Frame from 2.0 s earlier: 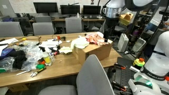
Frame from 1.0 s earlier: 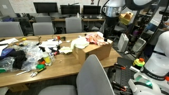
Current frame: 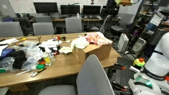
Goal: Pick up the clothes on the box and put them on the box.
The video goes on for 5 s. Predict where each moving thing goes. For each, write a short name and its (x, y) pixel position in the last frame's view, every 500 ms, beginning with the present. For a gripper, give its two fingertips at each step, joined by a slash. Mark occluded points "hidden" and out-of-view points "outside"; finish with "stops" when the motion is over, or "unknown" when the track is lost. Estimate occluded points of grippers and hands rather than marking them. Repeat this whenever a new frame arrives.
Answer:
gripper: (109, 22)/(102, 23) (108, 21)/(100, 21) (106, 22)/(98, 22) (106, 27)/(98, 28) (106, 32)/(99, 33) (106, 34)/(99, 35) (103, 32)/(96, 33) (103, 33)/(97, 34) (101, 35)/(95, 36) (99, 38)/(96, 39) (97, 38)/(96, 38)

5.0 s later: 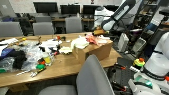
peach cloth: (101, 40) (97, 38) (95, 41) (90, 43) (85, 45) (81, 48) (85, 51) (93, 55) (95, 58) (97, 58) (98, 59)
gripper: (97, 38)/(96, 38) (97, 32)/(96, 32) (98, 32)/(97, 32) (94, 29)/(93, 30) (87, 30)/(86, 31) (83, 32)/(82, 34) (88, 34)/(87, 35) (98, 41)/(98, 43) (104, 46)/(104, 47) (107, 47)/(107, 48) (108, 49)/(107, 50)

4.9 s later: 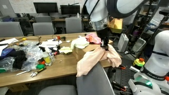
peach cloth: (98, 59) (99, 60) (94, 62) (92, 64) (92, 64) (91, 63) stops
gripper: (107, 49)/(107, 50) (111, 51)/(110, 52) (112, 50)/(111, 54) (111, 46)/(109, 53) (108, 41)/(104, 47) (98, 27)/(93, 33) (91, 22)/(84, 26) (90, 25)/(83, 28) (90, 29)/(83, 31) (91, 31)/(84, 33) (89, 35)/(83, 37)

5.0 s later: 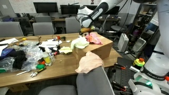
pink cloth: (93, 39) (93, 39) (93, 39) (94, 39) (95, 39) (95, 39) (95, 40) (94, 40) (93, 40) (91, 41) (89, 40)
gripper: (89, 35)/(83, 37) (88, 37)/(82, 38) (89, 37)/(83, 39) (91, 38)/(85, 40) (92, 39)/(86, 41) (92, 39)/(86, 41) (91, 40)/(87, 42) (89, 41)/(88, 41) (88, 40)/(87, 40) (87, 36)/(86, 36) (87, 34)/(86, 34)

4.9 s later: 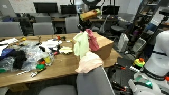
pink cloth: (90, 40) (87, 39) (84, 38) (78, 42) (72, 46) (68, 50) (71, 51) (80, 51) (86, 52) (89, 53) (90, 55)
light green cloth: (81, 44) (80, 44) (78, 44) (75, 48) (72, 53) (72, 55) (79, 56) (87, 55) (91, 55) (93, 57) (94, 58)
gripper: (87, 34)/(86, 34) (84, 32)/(83, 33) (81, 31)/(81, 32) (76, 34)/(75, 35) (70, 38)/(70, 40) (68, 38)/(68, 39) (76, 38)/(76, 39) (87, 39)/(87, 40) (93, 40)/(93, 42) (98, 43)/(98, 44) (99, 45)/(98, 46)

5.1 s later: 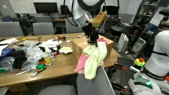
light green cloth: (95, 59) (96, 60) (97, 60) (97, 59) (97, 61) (96, 61) (96, 61) (96, 61) (97, 61) (97, 61) (98, 61)
gripper: (99, 46)/(98, 47) (101, 49)/(100, 50) (103, 49)/(103, 50) (104, 50)/(103, 51) (101, 50)/(100, 51) (101, 50)/(100, 51) (101, 50)/(100, 51) (101, 49)/(100, 51) (103, 46)/(98, 53) (102, 44)/(96, 52) (101, 40)/(95, 47)

